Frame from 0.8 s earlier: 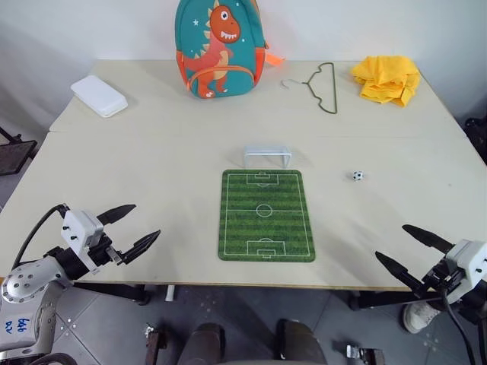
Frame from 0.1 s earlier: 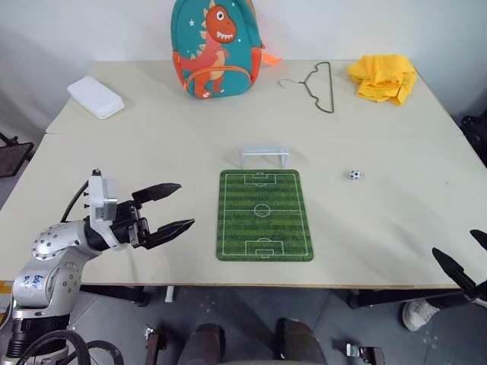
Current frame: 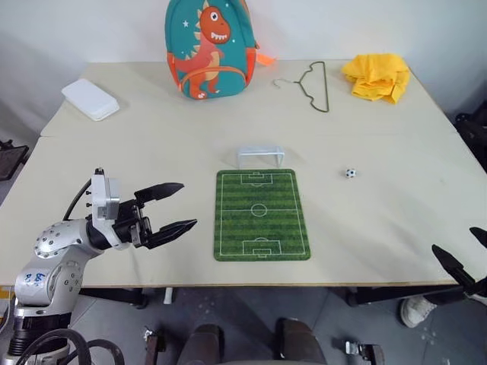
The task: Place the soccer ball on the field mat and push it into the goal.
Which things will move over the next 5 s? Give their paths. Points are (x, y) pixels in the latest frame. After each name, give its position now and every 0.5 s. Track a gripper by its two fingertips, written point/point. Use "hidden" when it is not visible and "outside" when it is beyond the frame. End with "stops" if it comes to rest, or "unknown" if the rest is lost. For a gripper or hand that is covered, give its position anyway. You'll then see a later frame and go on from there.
small soccer ball: (350, 173) (348, 173) hidden (345, 170) (345, 170) (265, 229) (263, 242) (256, 245) (254, 240) stops
left gripper: (184, 185)/(197, 220) (180, 187)/(195, 218) (181, 187)/(196, 219) (179, 189)/(195, 221) (180, 189)/(196, 221) (180, 226)/(187, 266) (183, 232)/(190, 272) (184, 230)/(192, 271) (184, 230)/(192, 270) (183, 228)/(191, 268) (181, 228)/(189, 268)
right gripper: (432, 245)/(469, 229) (364, 167)/(392, 151) (320, 168)/(346, 153) (330, 171)/(354, 159) (336, 169)/(345, 163) (259, 236)/(256, 224) (257, 247)/(255, 235) (251, 251)/(248, 240) (249, 253)/(245, 231) (265, 250)/(260, 226) (265, 266)/(263, 254)

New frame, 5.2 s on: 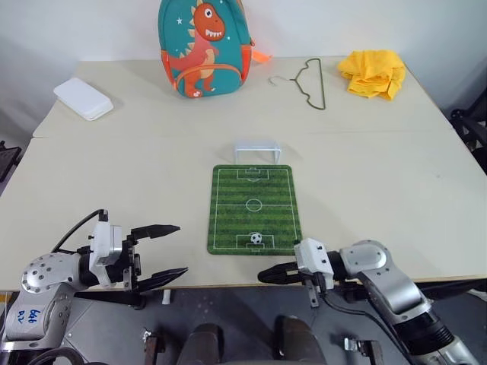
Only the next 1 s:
small soccer ball: (256, 239) (256, 238) (246, 179)
right gripper: (258, 278)/(258, 275) (242, 251)/(242, 247) (249, 207)/(249, 204)

